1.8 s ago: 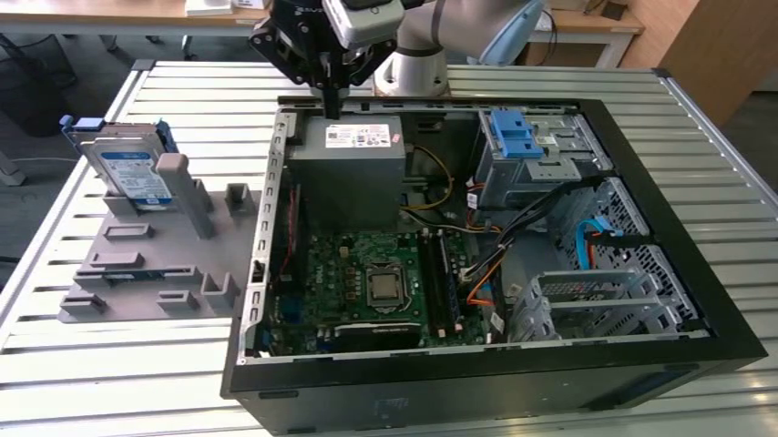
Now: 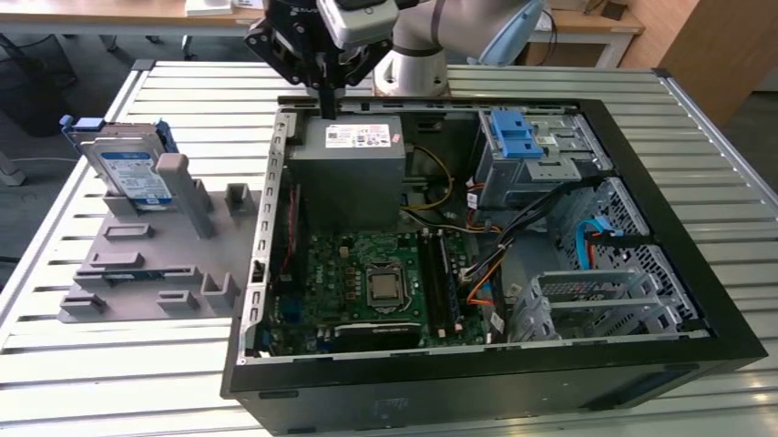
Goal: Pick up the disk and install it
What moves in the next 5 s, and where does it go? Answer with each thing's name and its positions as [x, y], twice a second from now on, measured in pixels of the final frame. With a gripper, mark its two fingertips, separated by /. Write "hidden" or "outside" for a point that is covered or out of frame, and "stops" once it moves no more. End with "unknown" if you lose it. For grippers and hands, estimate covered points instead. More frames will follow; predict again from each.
gripper: [333, 115]/[332, 115] [331, 115]/[331, 115] [330, 115]/[330, 115] [329, 115]/[329, 115] [328, 115]/[328, 115] [327, 115]/[326, 115] [323, 116]/[323, 116] [317, 116]/[316, 116] stops

